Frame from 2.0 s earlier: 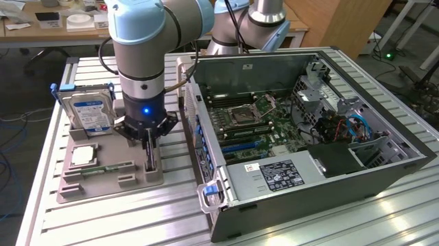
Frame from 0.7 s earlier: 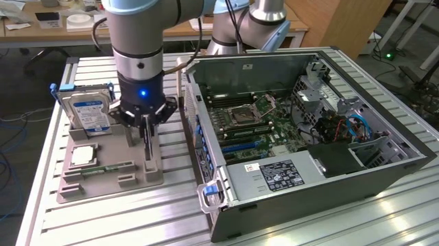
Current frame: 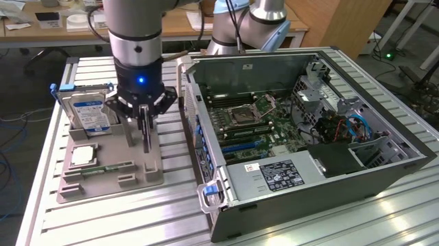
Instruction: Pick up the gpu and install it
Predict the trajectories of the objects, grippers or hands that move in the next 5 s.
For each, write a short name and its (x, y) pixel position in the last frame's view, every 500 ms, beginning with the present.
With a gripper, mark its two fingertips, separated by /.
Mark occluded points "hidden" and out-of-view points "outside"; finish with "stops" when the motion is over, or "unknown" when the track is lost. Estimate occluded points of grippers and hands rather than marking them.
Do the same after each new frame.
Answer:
graphics card: (145, 129) (143, 121) (142, 112) (140, 103) (138, 93) (137, 85) (135, 77) (134, 70) (135, 65) (137, 62) (138, 62)
gripper: (150, 126)/(141, 127) (148, 119)/(139, 120) (147, 111)/(138, 112) (146, 103)/(136, 104) (144, 95)/(134, 95) (143, 87)/(133, 87) (142, 79)/(131, 80) (141, 74)/(130, 74) (140, 68)/(129, 69) (145, 68)/(134, 68) (145, 68)/(134, 68)

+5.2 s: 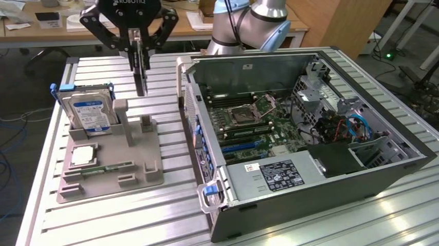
graphics card: (139, 62) (146, 62) (154, 61) (162, 61) (171, 60) (183, 60) (193, 59) (201, 59) (210, 59) (222, 59) (233, 59)
gripper: (146, 68)/(135, 68) (149, 67)/(138, 68) (157, 67)/(147, 68) (166, 66)/(155, 67) (175, 66)/(165, 66) (186, 65)/(176, 66) (195, 65)/(186, 65) (201, 65)/(192, 65) (209, 65)/(200, 65) (220, 64)/(211, 65) (230, 64)/(221, 64)

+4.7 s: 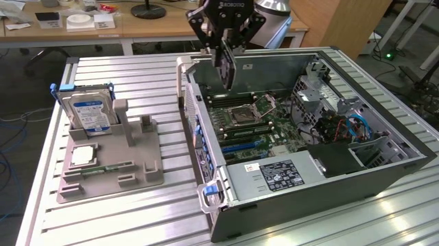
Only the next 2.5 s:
graphics card: (226, 59) (237, 58) (248, 58) (259, 57) (269, 57) (277, 57)
gripper: (225, 64)/(216, 64) (234, 63)/(225, 64) (244, 63)/(236, 63) (254, 62)/(246, 63) (264, 62)/(256, 62) (273, 61)/(265, 62)

